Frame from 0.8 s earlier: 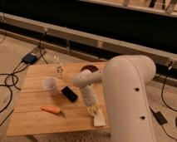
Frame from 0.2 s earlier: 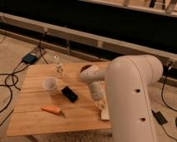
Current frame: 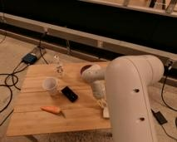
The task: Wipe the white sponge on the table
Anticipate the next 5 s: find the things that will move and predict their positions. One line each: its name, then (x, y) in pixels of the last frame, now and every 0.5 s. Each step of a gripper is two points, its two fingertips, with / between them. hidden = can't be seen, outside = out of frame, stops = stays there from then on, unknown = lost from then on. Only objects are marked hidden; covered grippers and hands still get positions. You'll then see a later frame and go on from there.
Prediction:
white sponge: (108, 111) hidden hidden hidden (91, 94) (89, 96) (88, 97) (90, 96) (91, 95) (91, 95) (87, 98)
robot's right gripper: (104, 108)/(105, 108) (107, 103)/(108, 103) (104, 97)/(105, 96) (96, 92)/(97, 91) (88, 92)/(89, 91) (83, 95)/(84, 95) (84, 98)/(85, 97) (87, 93)/(88, 93) (84, 95)/(90, 92) (79, 97)/(94, 91) (79, 98)/(95, 91)

